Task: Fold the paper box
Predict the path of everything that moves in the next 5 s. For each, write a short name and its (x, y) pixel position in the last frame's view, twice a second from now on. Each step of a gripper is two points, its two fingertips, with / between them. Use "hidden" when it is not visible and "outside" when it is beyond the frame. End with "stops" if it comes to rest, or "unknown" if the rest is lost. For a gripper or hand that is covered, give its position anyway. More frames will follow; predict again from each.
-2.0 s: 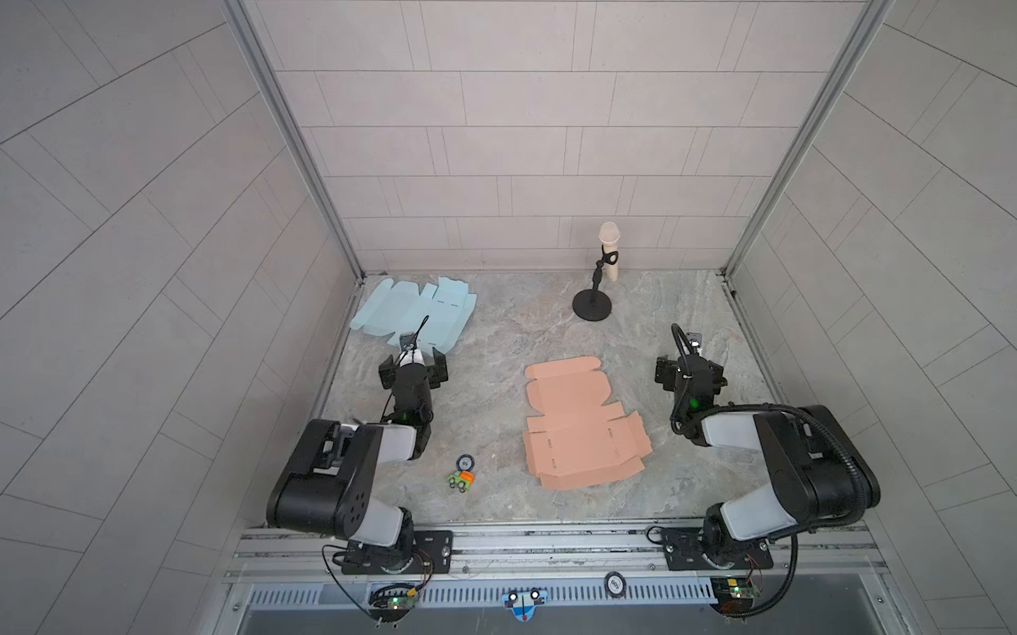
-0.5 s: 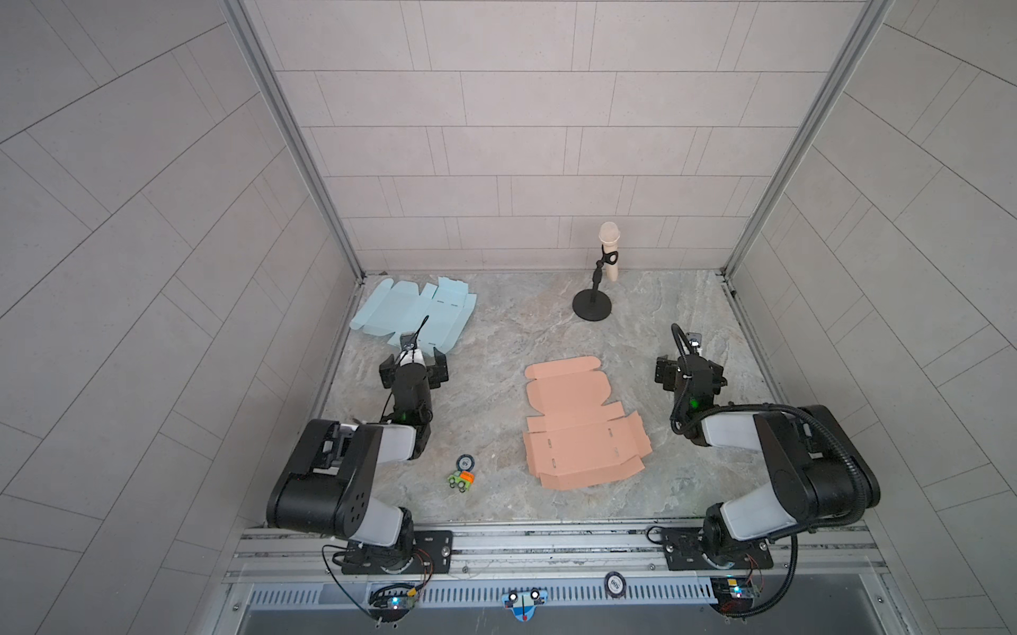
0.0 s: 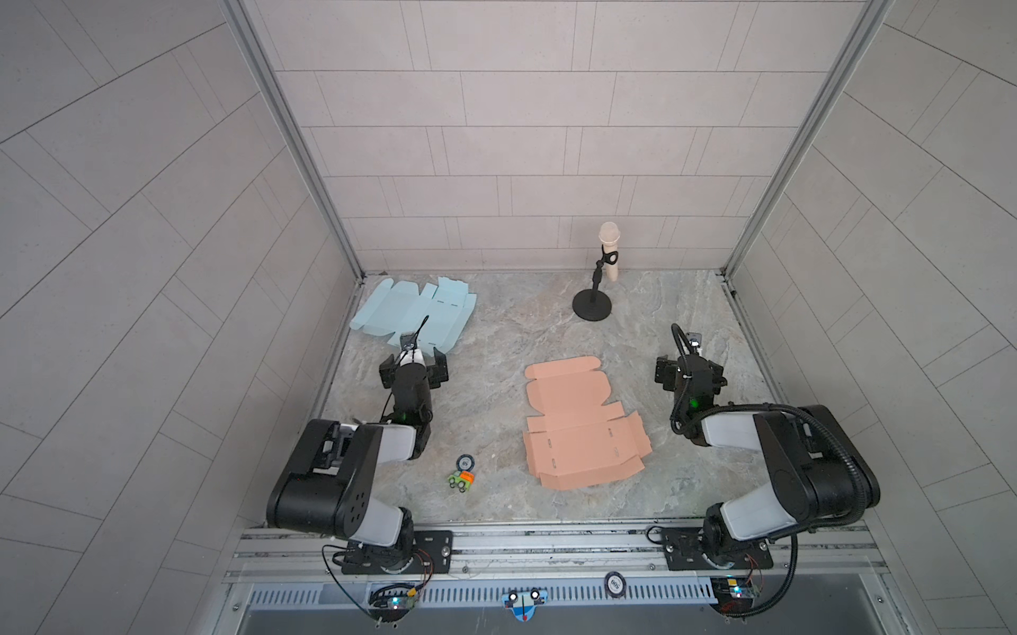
left gripper: (388, 357)/(439, 349) (388, 357)/(439, 349) (400, 348)/(452, 343) (441, 340)/(486, 344) (520, 387)/(540, 372) (568, 416)/(577, 393) (575, 423)/(585, 402) (568, 430)/(577, 409) (558, 440)/(564, 419) (551, 449)/(558, 428) (548, 447)/(556, 426)
right gripper: (661, 359)/(720, 368) (661, 359)/(720, 368) (649, 336)/(712, 342) (601, 367)/(663, 349) (587, 437)/(649, 399) (585, 480)/(647, 434) (586, 483)/(646, 440) (599, 465)/(658, 427) (609, 437)/(667, 401) (594, 408)/(646, 369) (586, 403)/(639, 363)

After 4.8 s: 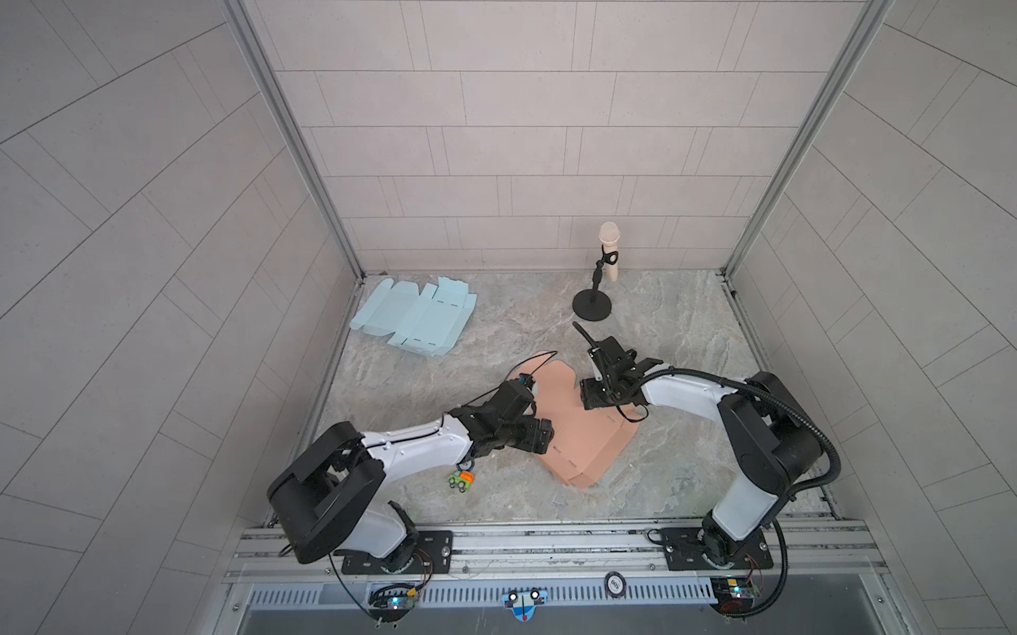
left gripper: (545, 452)/(553, 432) (552, 439)/(559, 418) (558, 425)/(566, 404) (560, 430)/(568, 410) (556, 445)/(564, 427) (558, 461)/(567, 444) (565, 472)/(575, 454) (559, 462)/(569, 442) (550, 452)/(559, 434) (550, 460)/(559, 442) (551, 468)/(561, 451)
right gripper: (583, 392)/(632, 352) (591, 420)/(649, 380) (599, 447)/(666, 407) (604, 455)/(670, 415) (611, 444)/(676, 410) (616, 431)/(679, 399) (617, 417)/(682, 384) (616, 415)/(691, 383) (613, 420)/(690, 388) (608, 419)/(682, 386) (605, 416)/(677, 383)

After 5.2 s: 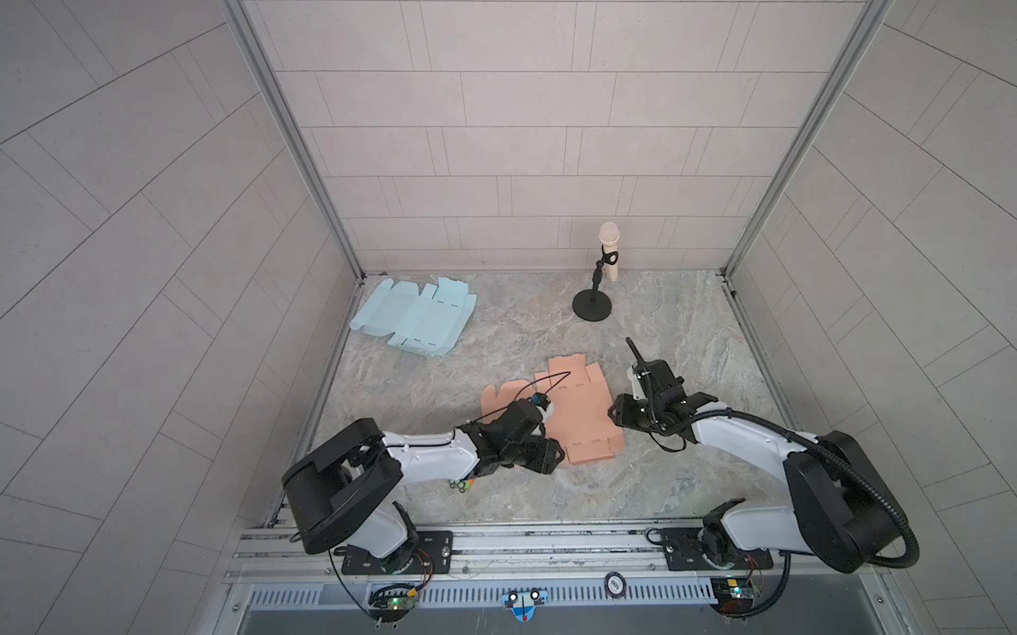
left gripper: (553, 471)/(564, 454) (543, 450)/(553, 432) (539, 441)/(549, 424) (539, 441)/(549, 424) (539, 441)/(550, 424) (551, 424)/(560, 408) (566, 403)/(574, 388) (579, 387)/(586, 374) (583, 379)/(589, 368) (583, 389)/(588, 378) (579, 400)/(587, 389)

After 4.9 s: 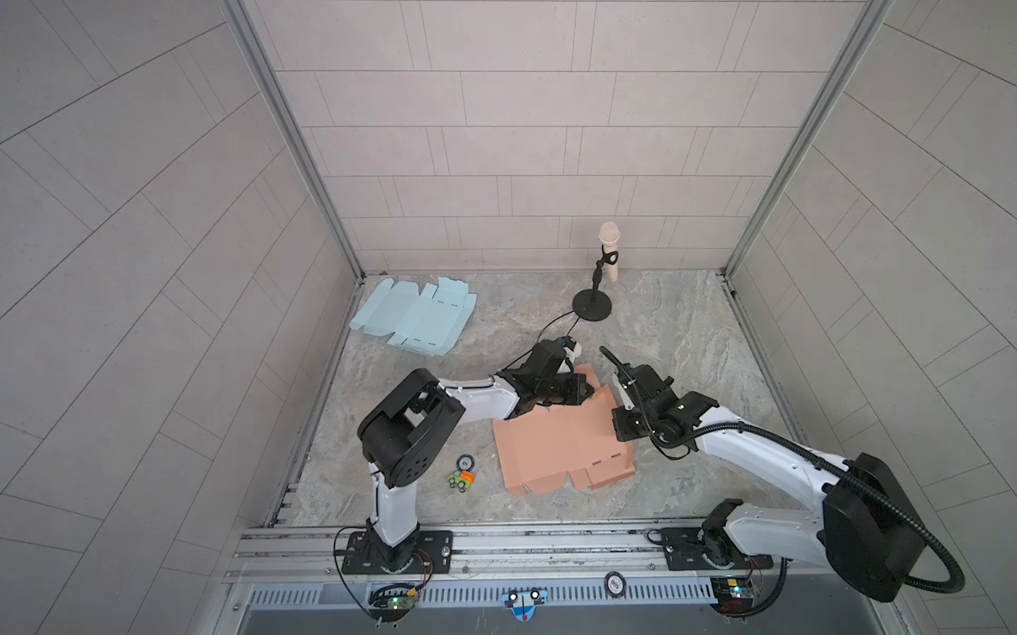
left gripper: (586, 400)/(594, 389) (551, 402)/(558, 391) (555, 400)/(561, 389) (557, 404)/(564, 392) (564, 416)/(572, 404) (552, 395)/(560, 382) (536, 378)/(543, 367) (535, 373)/(540, 364) (547, 392)/(553, 384) (548, 414)/(552, 406) (545, 422)/(549, 413)
right gripper: (613, 424)/(671, 378) (613, 422)/(669, 376) (610, 419)/(667, 373) (610, 419)/(666, 372) (610, 422)/(661, 374) (599, 415)/(639, 373) (599, 404)/(622, 382) (599, 395)/(612, 388) (595, 398)/(608, 394) (588, 402)/(603, 400) (582, 405)/(599, 404)

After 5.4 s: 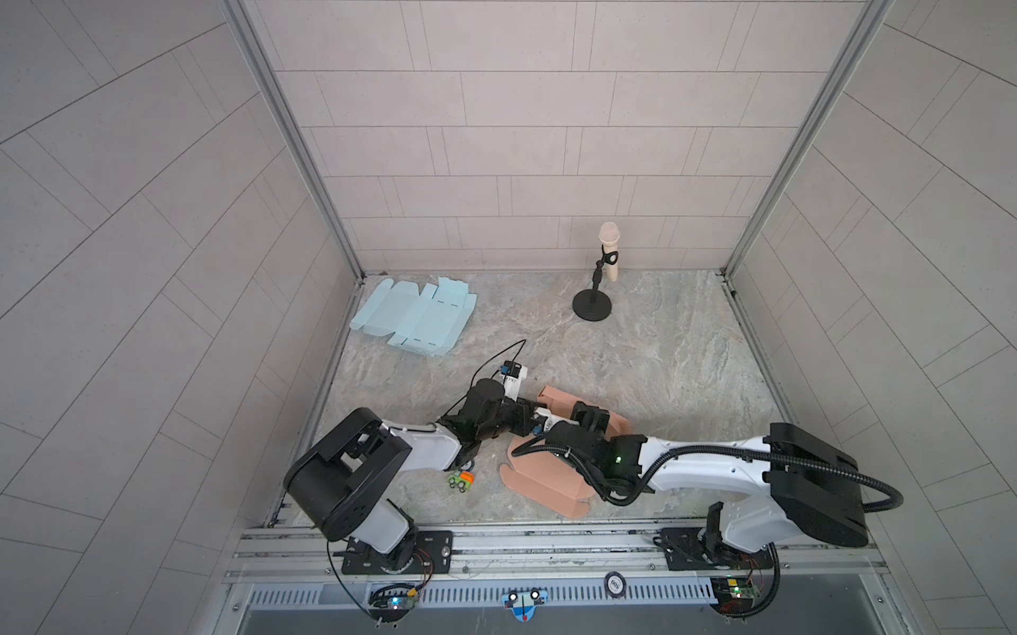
pink paper box blank: (566, 451) (562, 454) (565, 458) (570, 460) (570, 460) (564, 459) (563, 459) (564, 459) (569, 457) (584, 451) (591, 448)
left gripper: (540, 421)/(545, 411) (536, 421)/(541, 411) (543, 422)/(548, 411) (550, 421)/(555, 409) (555, 420)/(559, 407) (555, 419)/(558, 406) (555, 419)/(558, 406) (556, 419)/(560, 406) (560, 418)/(563, 405) (574, 416)/(577, 402) (583, 414)/(586, 401)
right gripper: (578, 408)/(596, 408) (577, 408)/(598, 412) (584, 403)/(600, 417) (575, 399)/(584, 411) (565, 398)/(571, 407) (564, 401)/(570, 410) (565, 404)/(571, 412) (567, 405)/(573, 413) (570, 401)/(576, 410) (585, 397)/(592, 406) (596, 398)/(603, 408)

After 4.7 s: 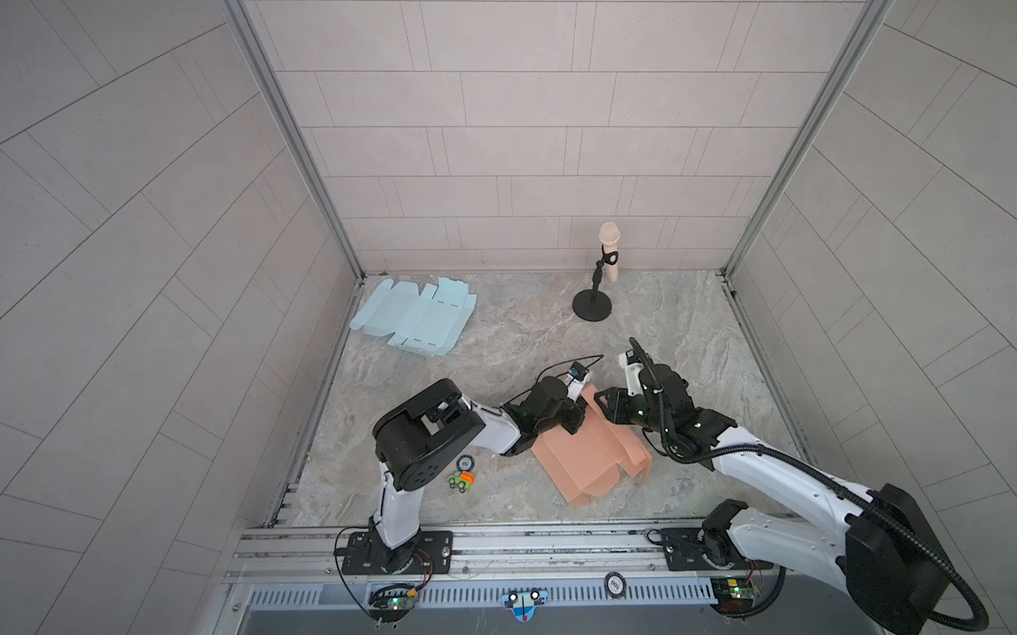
pink paper box blank: (591, 448) (591, 448) (591, 448) (591, 447) (590, 444) (590, 445) (585, 448) (585, 448) (585, 446) (582, 432) (582, 429)
left gripper: (583, 414)/(586, 400) (583, 414)/(586, 402) (583, 415)/(586, 403) (583, 416)/(586, 403) (581, 414)/(584, 400) (579, 414)/(582, 402) (574, 414)/(578, 402) (572, 413)/(577, 400) (570, 413)/(575, 400) (559, 400)/(563, 387) (557, 399)/(559, 386)
right gripper: (594, 395)/(601, 405) (597, 400)/(604, 410) (597, 399)/(604, 408) (597, 398)/(604, 408) (598, 399)/(605, 408) (601, 401)/(607, 410) (601, 403)/(607, 413) (599, 403)/(605, 413) (599, 398)/(605, 410) (610, 392)/(618, 411) (621, 395)/(623, 414)

